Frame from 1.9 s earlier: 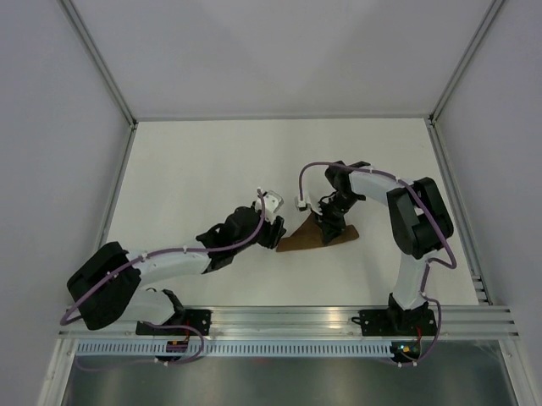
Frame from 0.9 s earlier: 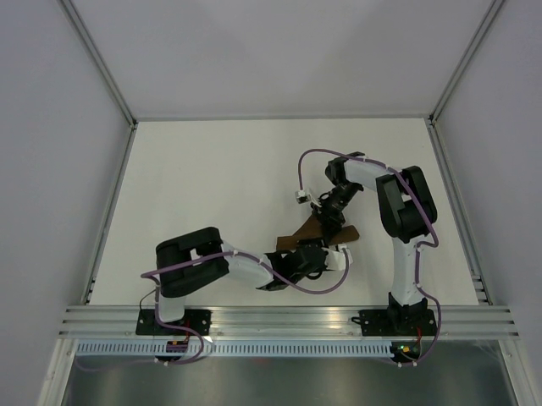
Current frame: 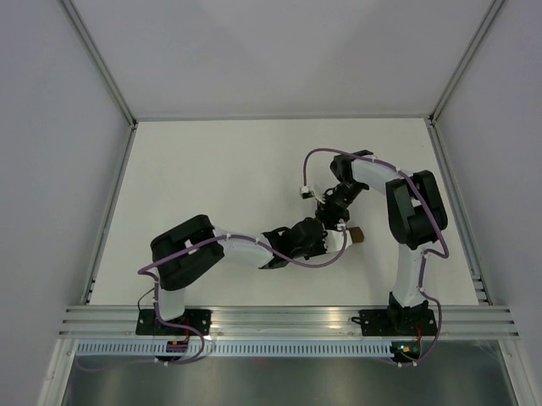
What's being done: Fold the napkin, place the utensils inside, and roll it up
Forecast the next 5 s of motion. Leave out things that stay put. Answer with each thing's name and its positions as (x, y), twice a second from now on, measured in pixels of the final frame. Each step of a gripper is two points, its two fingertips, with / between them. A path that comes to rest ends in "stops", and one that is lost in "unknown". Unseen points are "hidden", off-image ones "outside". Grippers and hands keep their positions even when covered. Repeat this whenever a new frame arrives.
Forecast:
robot's left gripper: (322, 240)/(323, 243) (323, 239)/(324, 241) (325, 237)/(325, 237) (326, 238)/(326, 239) (325, 239)/(326, 240) (311, 231)/(317, 237) (289, 210)/(298, 217) (302, 226)/(311, 239) (314, 231)/(320, 245) (319, 231)/(322, 242) (320, 234)/(321, 240)
robot's right gripper: (328, 241)/(328, 229) (342, 214)/(346, 200) (349, 234)/(357, 214) (334, 247)/(338, 225) (331, 245)/(332, 237) (328, 244)/(328, 238) stops

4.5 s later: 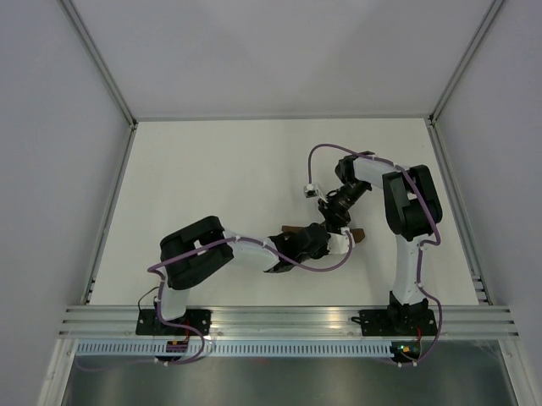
robot's right gripper: (327, 239)/(327, 236) (327, 242)/(327, 235) (330, 220)/(333, 210) (342, 200)/(347, 191) (347, 206)/(353, 196) (349, 211)/(354, 200) (351, 214)/(356, 201) (349, 220)/(355, 205) (339, 234)/(342, 216) (330, 235)/(331, 213) (323, 239)/(323, 221)

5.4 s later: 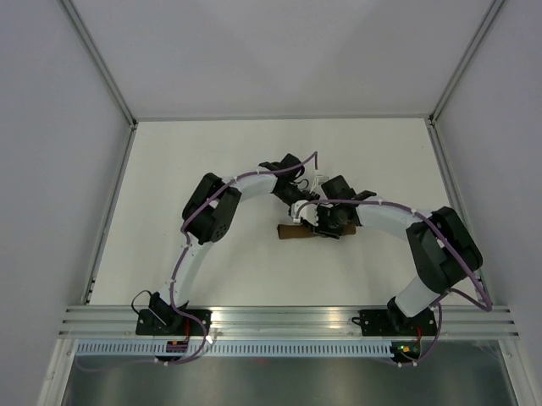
brown cloth napkin: (317, 229) (312, 226) (299, 213) (292, 206) (290, 203) (288, 200) (292, 202) (292, 202) (296, 200) stops
robot's left gripper: (313, 231)/(316, 234) (283, 194)/(291, 195) (257, 206)/(267, 204) (269, 209)/(280, 205) (270, 204)/(280, 199) (272, 198)/(282, 194) (275, 198)/(285, 195) (276, 198)/(285, 195) (276, 199)/(285, 195) (277, 199)/(286, 195) (277, 193)/(287, 190)
robot's right gripper: (322, 236)/(322, 227) (315, 232)/(316, 225) (299, 220)/(302, 215) (286, 213)/(291, 209) (281, 212)/(290, 206) (280, 213)/(292, 205) (285, 213)/(296, 207) (288, 206)/(299, 202) (295, 204)/(302, 201) (296, 203)/(306, 200) (299, 193)/(310, 190)

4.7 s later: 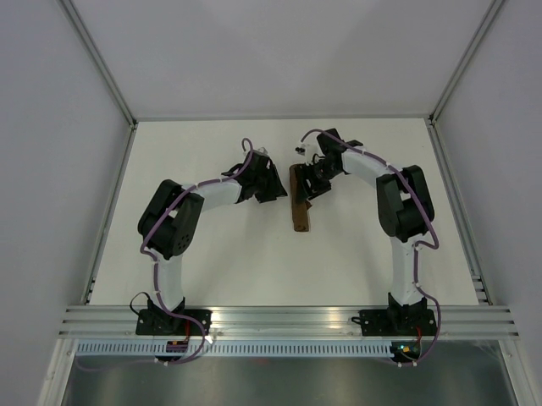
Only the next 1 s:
robot's left gripper: (277, 197)/(286, 194) (271, 180)/(283, 177) (243, 175)/(257, 175)
robot's right gripper: (297, 201)/(308, 198) (312, 174)/(325, 170) (359, 167)/(378, 159)

